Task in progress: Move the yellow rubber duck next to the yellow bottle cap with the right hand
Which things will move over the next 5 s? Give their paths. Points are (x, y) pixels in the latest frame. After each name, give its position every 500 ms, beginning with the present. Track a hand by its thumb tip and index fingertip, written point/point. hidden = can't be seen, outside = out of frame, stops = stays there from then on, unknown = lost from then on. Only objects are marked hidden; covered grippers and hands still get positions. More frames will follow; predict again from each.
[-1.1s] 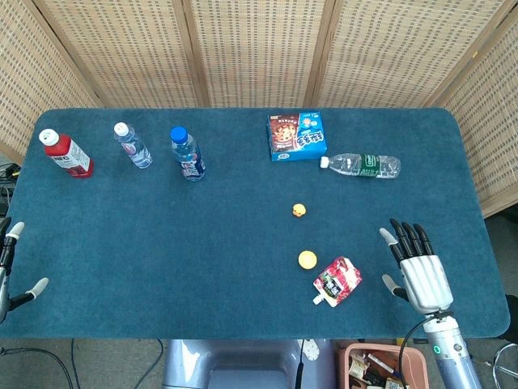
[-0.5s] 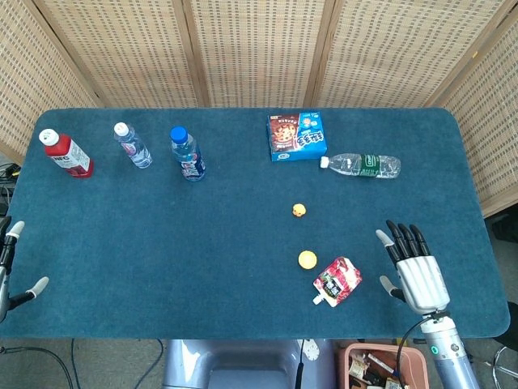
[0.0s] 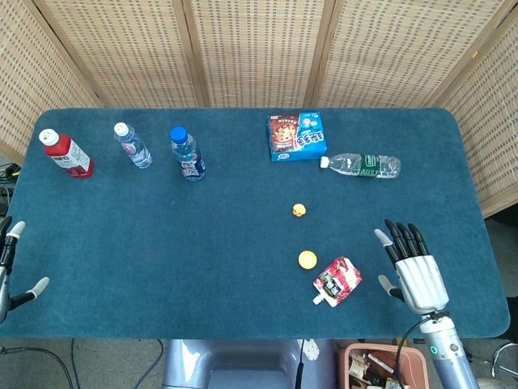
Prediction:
yellow rubber duck: (299, 210) (299, 210) (299, 210) (299, 210) (299, 210) (299, 211) (298, 214) (297, 228) (300, 252) (299, 255) hidden
right robot hand: (380, 276)/(376, 230) (343, 245)/(334, 209) (307, 229)/(296, 197) (302, 223)/(290, 193) (302, 222)/(291, 196) (304, 220)/(295, 200) (301, 221)/(293, 205) (301, 235)/(291, 217) (303, 259)/(293, 242) (303, 263)/(293, 246) (307, 265)/(296, 248)

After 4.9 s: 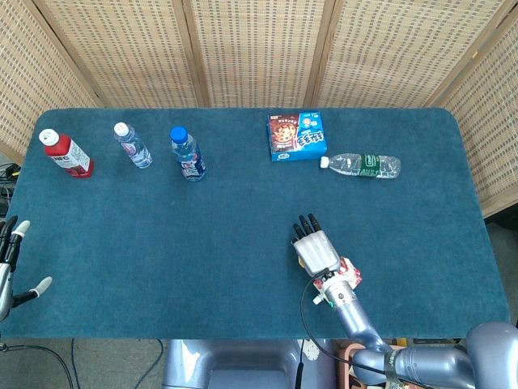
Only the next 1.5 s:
right robot hand: (308, 265)/(297, 249) (307, 264)/(294, 241) (328, 263)/(314, 226) (358, 265)/(346, 220)

